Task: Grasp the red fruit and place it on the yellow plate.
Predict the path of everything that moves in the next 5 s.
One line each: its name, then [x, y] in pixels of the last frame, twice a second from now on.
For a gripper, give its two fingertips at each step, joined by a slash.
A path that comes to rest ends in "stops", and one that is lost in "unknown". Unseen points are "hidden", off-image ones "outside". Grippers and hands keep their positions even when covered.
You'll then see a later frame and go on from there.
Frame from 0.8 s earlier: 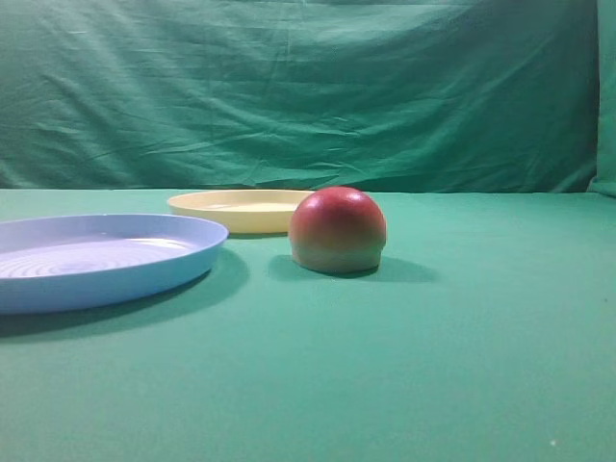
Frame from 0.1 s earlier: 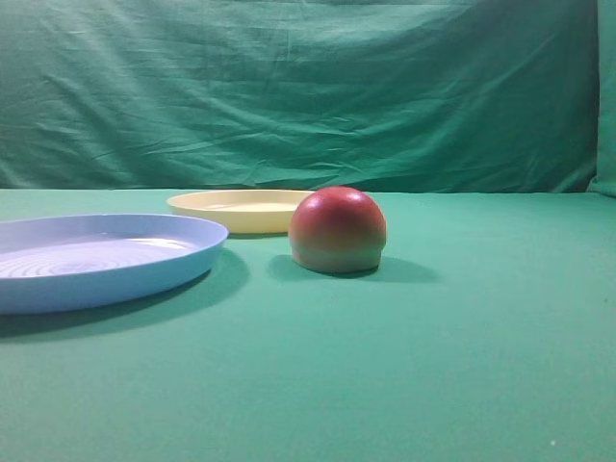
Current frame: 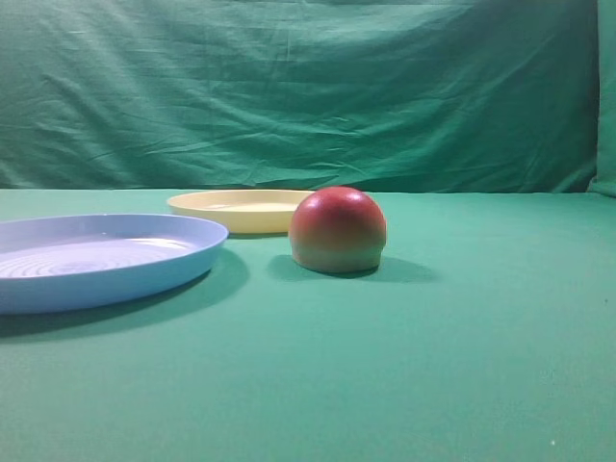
red fruit: [338, 230] [338, 230] [338, 230] [338, 230] [338, 230] [338, 230] [336, 230] [329, 228] [329, 177] [274, 102] [268, 122]
black robot gripper: outside outside outside outside outside [507, 68]/[574, 33] [340, 173]/[418, 159] [306, 232]/[383, 217] [319, 183]/[361, 170] [268, 109]/[293, 99] outside

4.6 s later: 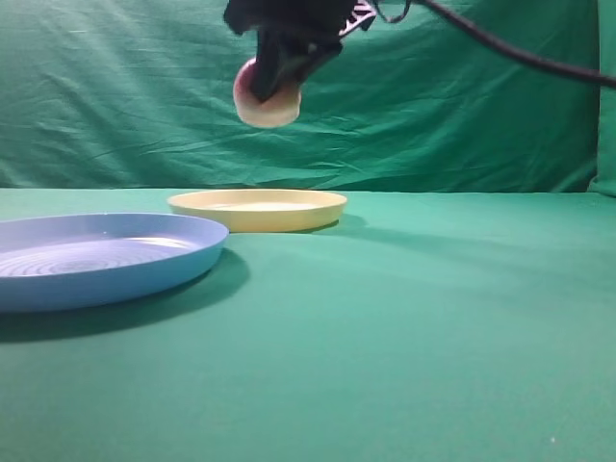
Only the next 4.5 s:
red fruit: [267, 92] [269, 126] [270, 160] [272, 193] stops

